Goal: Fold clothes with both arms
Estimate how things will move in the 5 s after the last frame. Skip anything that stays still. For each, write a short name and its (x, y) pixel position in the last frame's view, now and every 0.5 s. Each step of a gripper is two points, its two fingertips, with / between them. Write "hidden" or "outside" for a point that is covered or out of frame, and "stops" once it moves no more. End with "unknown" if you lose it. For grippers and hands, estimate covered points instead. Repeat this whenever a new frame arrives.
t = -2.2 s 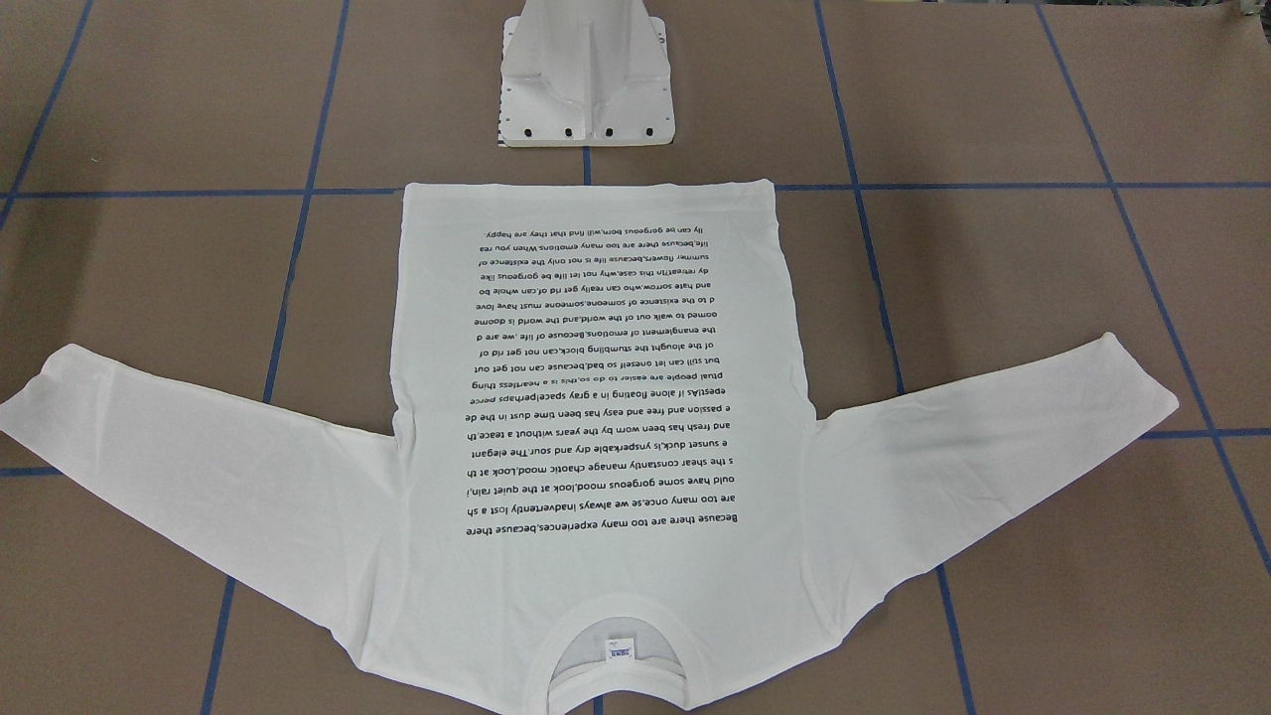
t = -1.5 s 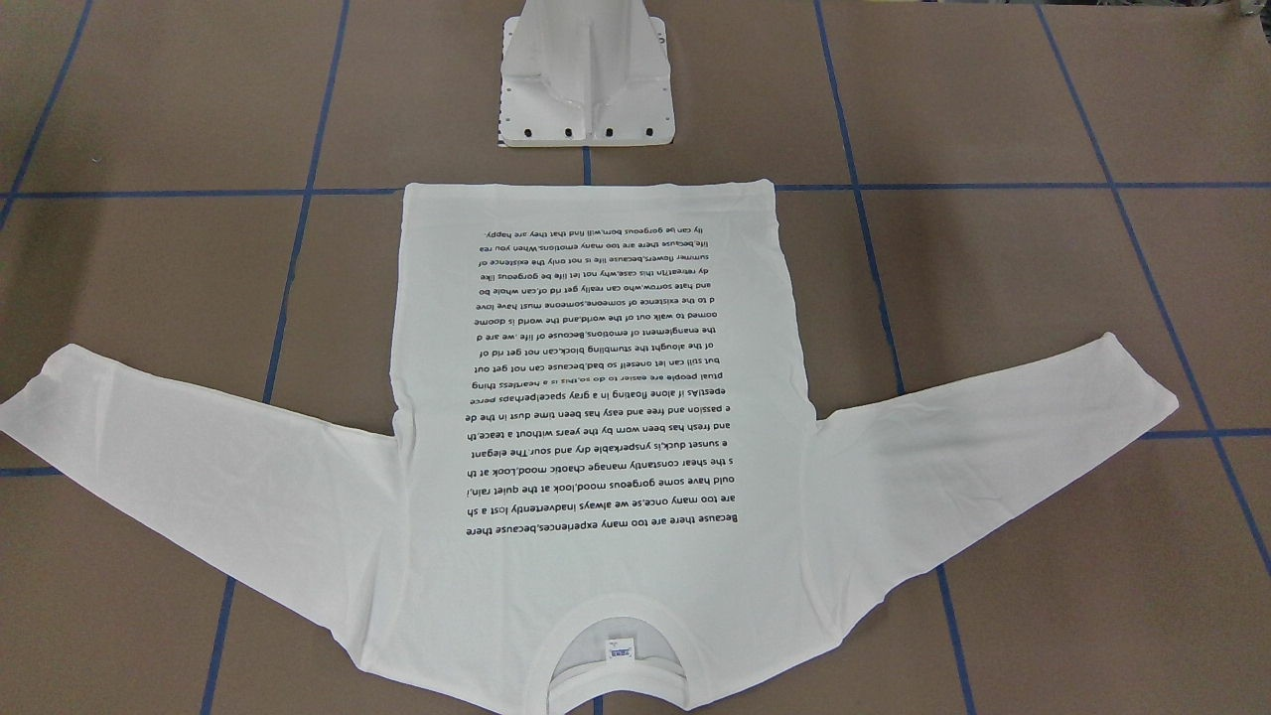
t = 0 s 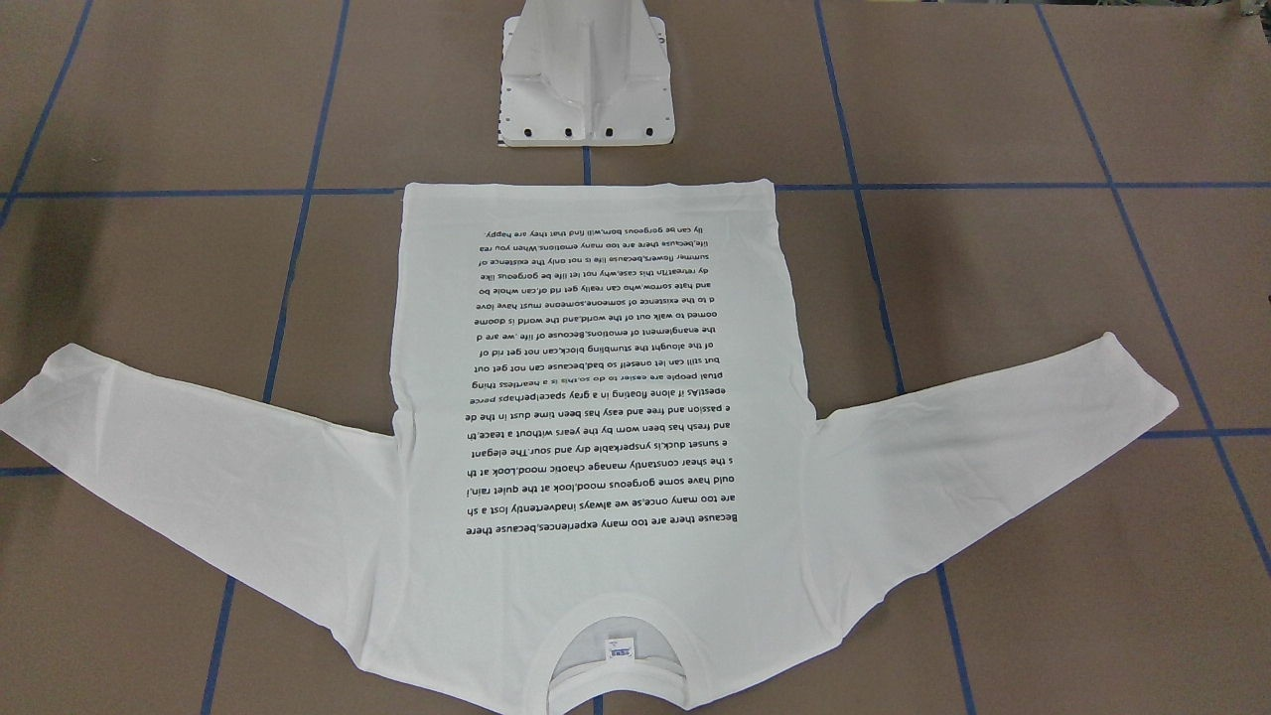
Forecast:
white long-sleeve printed shirt: (600, 453) (600, 453) (600, 453) (600, 453) (600, 453) (602, 453) (605, 453) (617, 452) (641, 451) (665, 449) (674, 449)
robot's right gripper: outside (51, 388)/outside (52, 388)/outside (49, 392)/outside (49, 399)/outside (45, 399)/(31, 400) (60, 400)/(59, 401) (143, 411)/(142, 412) (324, 416)/(322, 417) (531, 394)/(529, 395) (684, 361)/(683, 363)

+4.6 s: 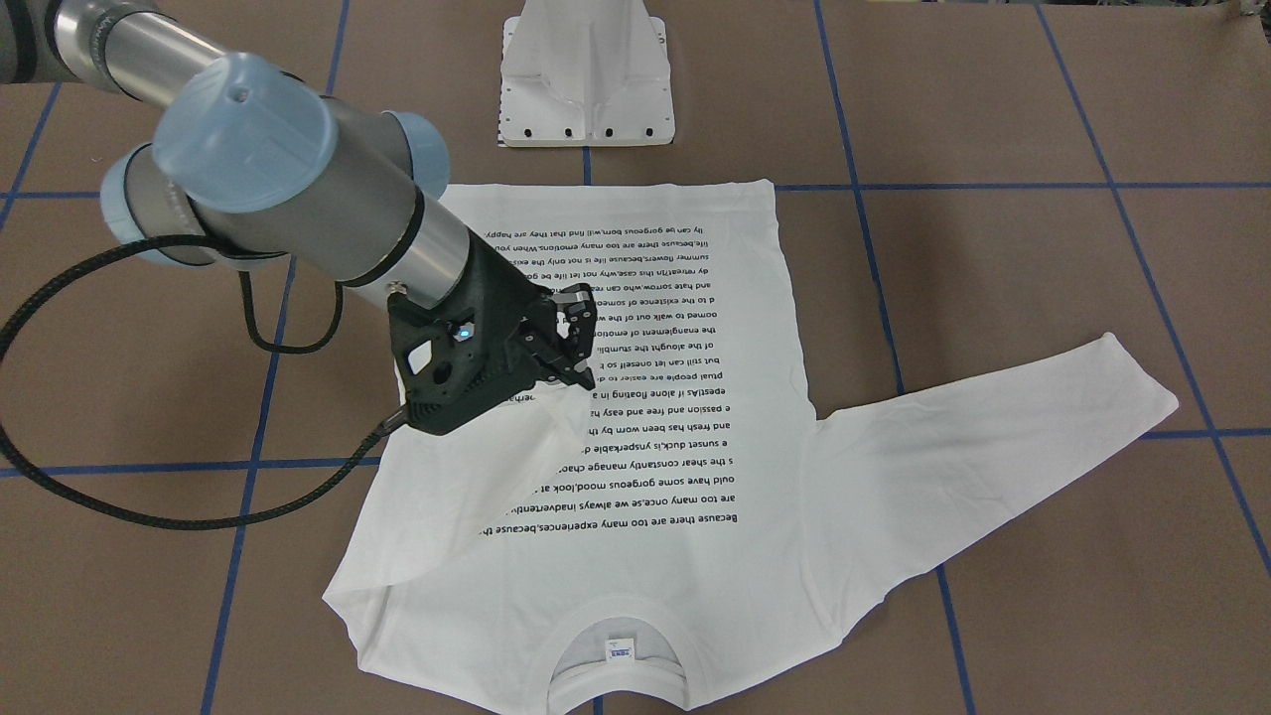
robot's left gripper: outside outside outside outside outside outside (1262, 375)/(1196, 377) (1200, 368)/(1137, 371) (1188, 364)/(1127, 368) (1180, 366)/(1120, 370) (1174, 368)/(1119, 371)
robot's right gripper: (580, 385)/(578, 386) (702, 357)/(701, 358) (726, 388)/(725, 389) (770, 392)/(764, 394) (810, 371)/(757, 390) (727, 381)/(651, 393) (528, 400)/(444, 409) (335, 402)/(243, 418) (240, 399)/(146, 417) (234, 391)/(140, 410) (233, 389)/(139, 408)

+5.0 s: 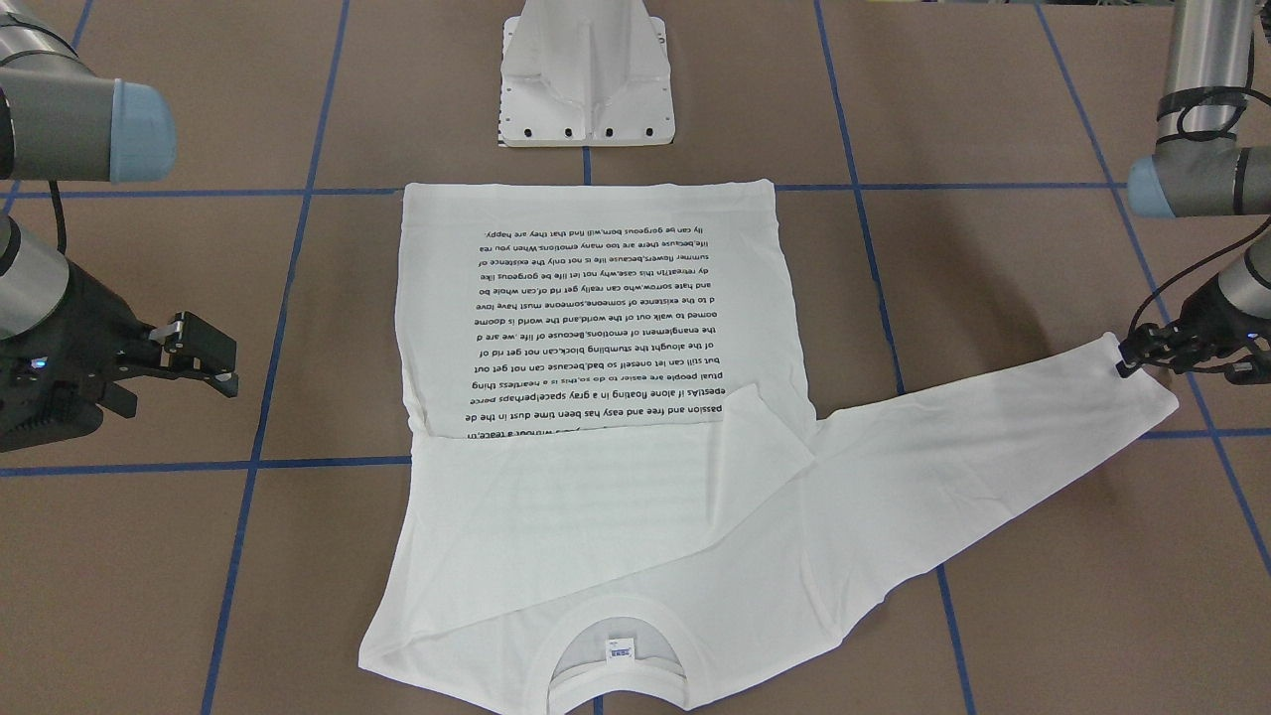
white long-sleeve printed shirt: (677, 449) (677, 449) (677, 449) (677, 450) (676, 451) (667, 449) (648, 448) (620, 446) (609, 445) stops
robot's left gripper: (1173, 369)/(1119, 371) (1166, 369)/(1117, 372) (1153, 373)/(1116, 374) (1130, 376)/(1124, 376) (1116, 375)/(1114, 375) (1076, 375)/(1074, 375) (941, 368)/(939, 368) (730, 334)/(727, 334) (641, 348)/(638, 348) (559, 365)/(556, 366) (514, 385)/(511, 385)
robot's right gripper: (233, 389)/(139, 408) (233, 389)/(139, 408) (232, 389)/(139, 408) (228, 388)/(134, 407) (208, 386)/(115, 402) (150, 376)/(57, 389) (91, 361)/outside (77, 358)/outside (76, 360)/outside (74, 366)/outside (72, 377)/outside

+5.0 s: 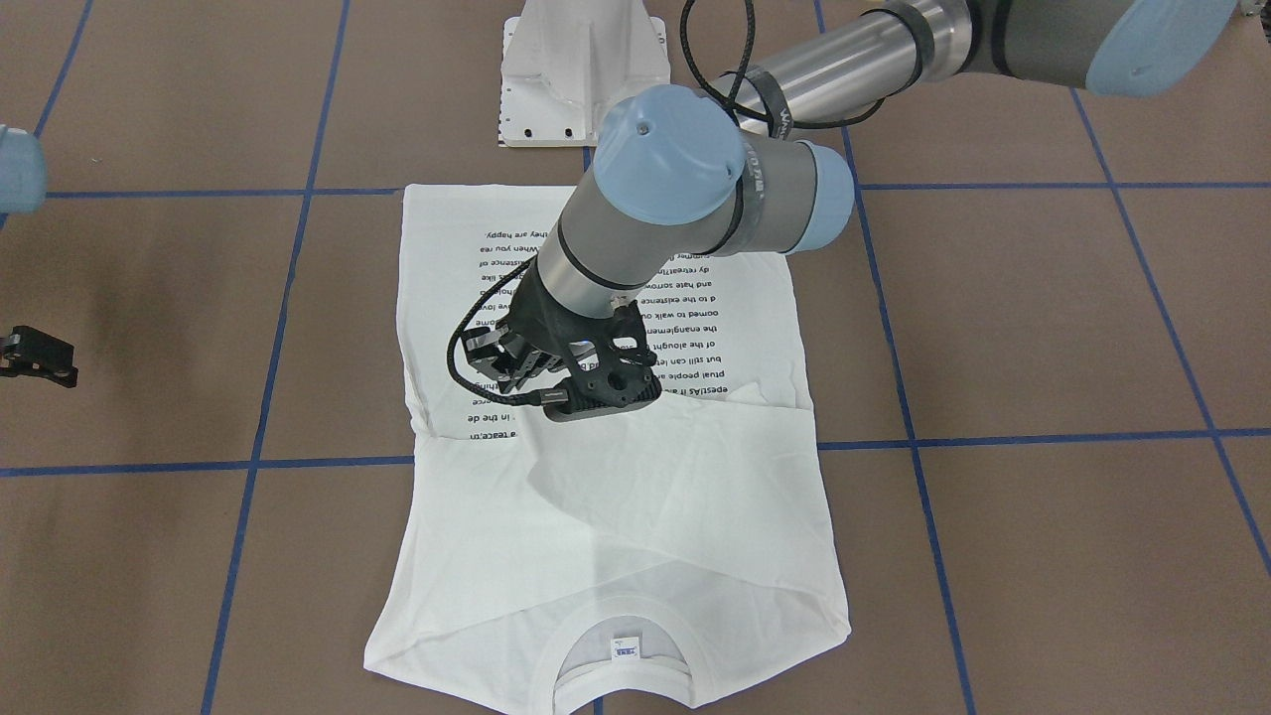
robot's left gripper: (510, 385)/(507, 385) (470, 381)/(466, 381) (493, 377)/(419, 382) (559, 372)/(483, 373) (689, 317)/(617, 312) (777, 263)/(705, 256) (805, 237)/(735, 228) stops
robot's right gripper: (71, 378)/outside (69, 388)/outside (73, 389)/outside (128, 384)/(46, 396) (220, 326)/(142, 337) (338, 257)/(267, 261) (407, 215)/(342, 218) (430, 196)/(370, 201) (435, 193)/(384, 197) (434, 190)/(393, 193) (421, 189)/(413, 190)

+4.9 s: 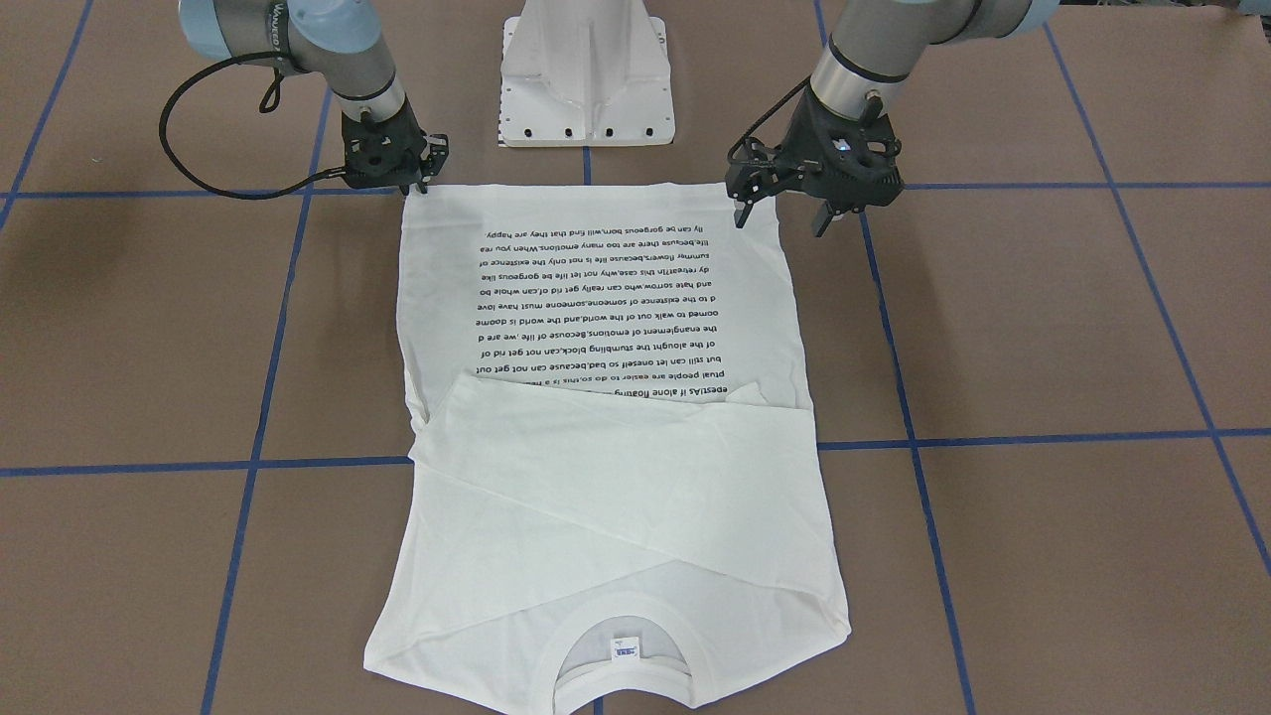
robot's left gripper: (811, 234)/(740, 225) (815, 235)/(744, 227) (818, 223)/(752, 222) (803, 191)/(747, 196) (802, 182)/(748, 187) (787, 182)/(739, 187) (773, 181)/(734, 188) (777, 185)/(740, 190) (775, 188)/(745, 193) (765, 186)/(745, 189) (751, 182)/(749, 182)

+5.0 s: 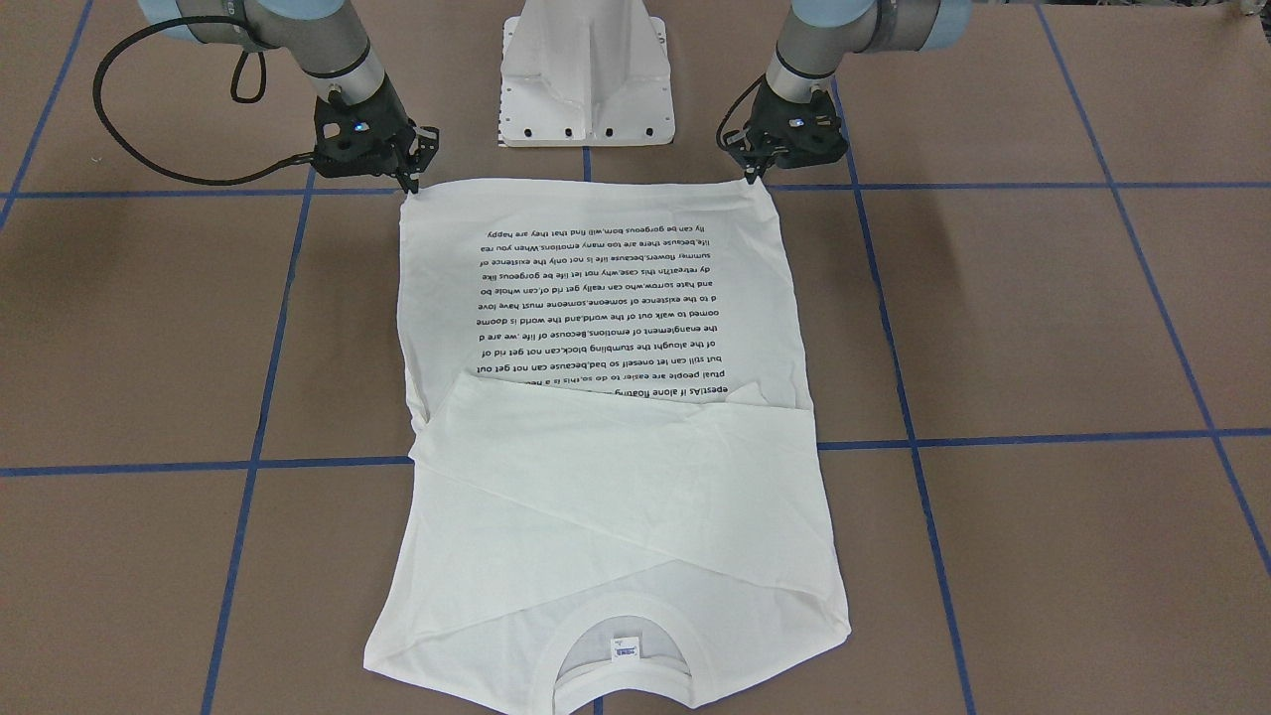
white long-sleeve printed shirt: (608, 445) (604, 427) (598, 362) (592, 293) (593, 298) (596, 337) (601, 378) (599, 399) stops
robot's left gripper: (751, 180)/(749, 180) (756, 141)/(755, 141) (755, 71)/(753, 71) (740, 13)/(739, 13) (750, 53)/(748, 53) (775, 136)/(773, 136) (809, 230)/(807, 230) (821, 315)/(818, 316) (815, 372)/(813, 372) (825, 418)/(823, 419) (840, 447)/(838, 448)
robot's right gripper: (414, 190)/(412, 190) (393, 156)/(391, 156) (365, 67)/(363, 68) (355, 27)/(353, 27) (376, 88)/(374, 88) (358, 158)/(356, 159) (367, 254)/(365, 254) (358, 368)/(356, 368) (369, 447)/(367, 447) (368, 460)/(366, 460) (378, 458)/(376, 458)

